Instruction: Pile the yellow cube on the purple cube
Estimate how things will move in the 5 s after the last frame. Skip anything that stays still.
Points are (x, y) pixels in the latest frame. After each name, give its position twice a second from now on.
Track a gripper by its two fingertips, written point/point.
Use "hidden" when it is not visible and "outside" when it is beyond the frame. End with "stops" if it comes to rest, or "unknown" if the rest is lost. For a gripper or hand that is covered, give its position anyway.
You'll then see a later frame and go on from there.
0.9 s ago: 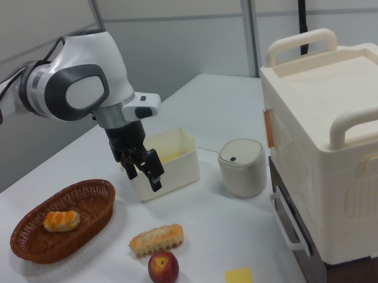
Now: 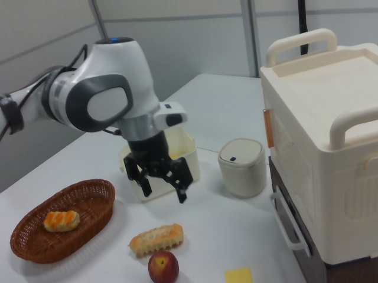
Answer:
gripper: (184, 201)/(151, 196) (228, 238)/(188, 236) (257, 274)/(217, 274) outside outside outside outside outside outside outside outside

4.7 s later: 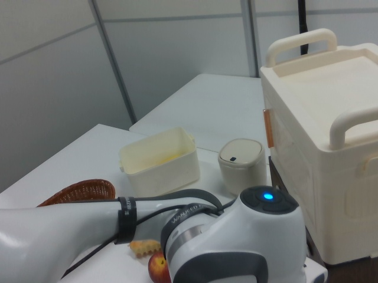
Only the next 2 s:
gripper: outside outside (218, 222)/(185, 215) (165, 188)/(141, 179) unknown

